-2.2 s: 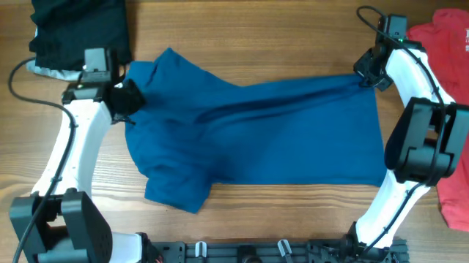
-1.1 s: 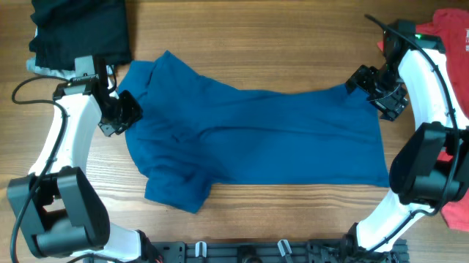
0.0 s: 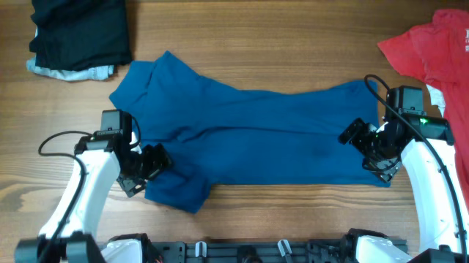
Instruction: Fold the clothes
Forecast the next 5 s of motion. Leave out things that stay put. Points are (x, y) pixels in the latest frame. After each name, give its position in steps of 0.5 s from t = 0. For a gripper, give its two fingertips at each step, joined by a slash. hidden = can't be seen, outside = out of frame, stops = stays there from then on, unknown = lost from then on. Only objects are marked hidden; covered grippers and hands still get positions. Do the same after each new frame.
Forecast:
blue shirt: (245, 134) (245, 134) (245, 134) (245, 134) (245, 135) (244, 129) (241, 122) (239, 115) stops
robot's left gripper: (146, 185)/(172, 166) (154, 186)/(169, 174) (155, 189)/(170, 177) (155, 188)/(170, 176) (164, 183)/(164, 182) (162, 174)/(162, 173) (151, 121)/(151, 121) (151, 108)/(153, 107) (138, 105)/(160, 86) (169, 153)/(195, 138) (177, 146)/(194, 135)
robot's right gripper: (342, 141)/(369, 168) (341, 140)/(369, 166) (370, 155)/(386, 189) (367, 166)/(381, 199) (369, 180)/(372, 187) (371, 192)/(371, 193) (369, 156)/(369, 156) (370, 122)/(371, 127) (362, 80)/(374, 111) (340, 102)/(362, 129) (332, 112)/(354, 138)

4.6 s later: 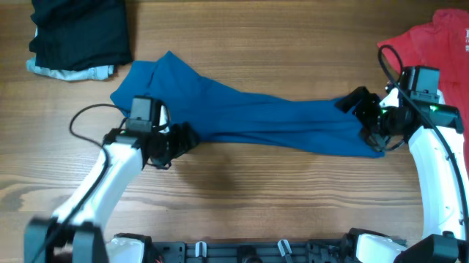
blue shirt: (236, 114) (236, 114) (236, 114) (236, 114) (236, 114) (237, 115) (237, 115) (230, 122) (220, 130) (215, 131) (227, 131)
robot's left gripper: (174, 153)/(199, 139) (178, 146)/(193, 136) (186, 132)/(186, 132) (169, 95)/(177, 90) (149, 122)/(177, 104) (177, 123)/(177, 123) (159, 129)/(160, 128) (123, 165)/(139, 149) (109, 160)/(134, 133) (111, 163)/(136, 135) (111, 164)/(136, 137)
robot's right gripper: (337, 106)/(358, 133) (332, 112)/(354, 138) (333, 111)/(356, 137) (333, 112)/(356, 137) (342, 122)/(356, 134) (323, 133)/(323, 133) (328, 136)/(328, 137) (348, 110)/(359, 120) (340, 107)/(361, 123) (313, 122)/(322, 127) (350, 123)/(351, 124)

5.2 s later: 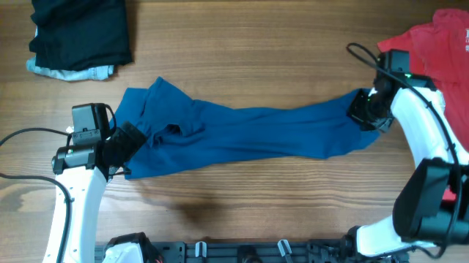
blue shirt: (237, 131) (211, 133) (211, 133) (211, 133) (211, 133) (211, 133) (211, 133) (215, 133) (225, 132) stops
robot's left gripper: (111, 164)/(136, 137) (120, 167)/(145, 140) (120, 168)/(145, 141) (121, 169)/(145, 142) stops
robot's right gripper: (355, 118)/(357, 119) (279, 124)/(283, 124) (296, 111)/(326, 118) (266, 146)/(270, 146) (276, 104)/(287, 108) (259, 127)/(264, 129) (297, 107)/(326, 117) (294, 137)/(300, 139) (338, 121)/(338, 121) (282, 124)/(283, 124) (255, 130)/(261, 131)

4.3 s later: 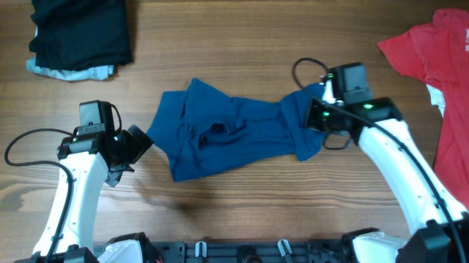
blue shirt: (232, 130) (229, 130) (225, 131) (221, 131) (221, 131) (221, 131) (222, 130) (224, 130) (226, 131) (229, 131) (191, 136)
robot's left gripper: (121, 171)/(146, 144) (121, 172)/(146, 145) (121, 172)/(146, 145) (121, 174)/(146, 147) (121, 174)/(146, 147) (121, 174)/(146, 147) (133, 135)/(154, 116) (151, 126)/(169, 115) (166, 130)/(186, 119) (193, 133)/(195, 133) (149, 135)/(150, 134)
robot's right gripper: (309, 119)/(309, 119) (265, 131)/(269, 132) (253, 113)/(264, 114) (251, 110)/(251, 110) (251, 110)/(254, 111) (254, 136)/(258, 138) (268, 139)/(296, 136) stops

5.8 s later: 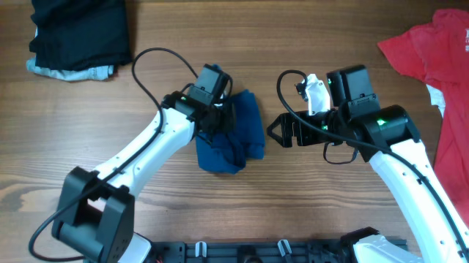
robot's left gripper: (225, 120)/(228, 120) (231, 124)/(254, 124) (131, 113)/(164, 92) (116, 148)/(143, 121) stops
robot's right gripper: (270, 132)/(300, 127) (269, 127)/(299, 125) (260, 124)/(290, 117) (212, 124)/(240, 106) (218, 115)/(236, 105) (245, 108)/(251, 106) (286, 117)/(297, 116) (262, 73)/(279, 74) (216, 120)/(216, 120) (236, 94)/(238, 96) (217, 152)/(224, 155)

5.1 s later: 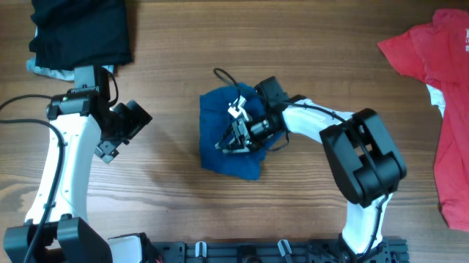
blue shirt: (240, 130) (240, 130) (240, 129) (247, 125) (207, 85) (105, 13) (81, 14) (79, 18) (80, 17) (82, 17) (88, 20)
robot's left gripper: (117, 150)/(145, 123) (162, 144)/(185, 128) (195, 135)/(210, 126) (222, 130)/(234, 131) (205, 76)/(206, 76) (78, 0)/outside (75, 30)/(85, 24) (63, 55)/(86, 34) (77, 59)/(95, 39) (100, 43)/(100, 42) (111, 40)/(115, 15)
robot's right gripper: (217, 150)/(224, 153) (291, 114)/(326, 122) (296, 117)/(332, 124) (297, 123)/(333, 130) (298, 131)/(335, 137) (301, 143)/(338, 150) (304, 153)/(341, 162) stops

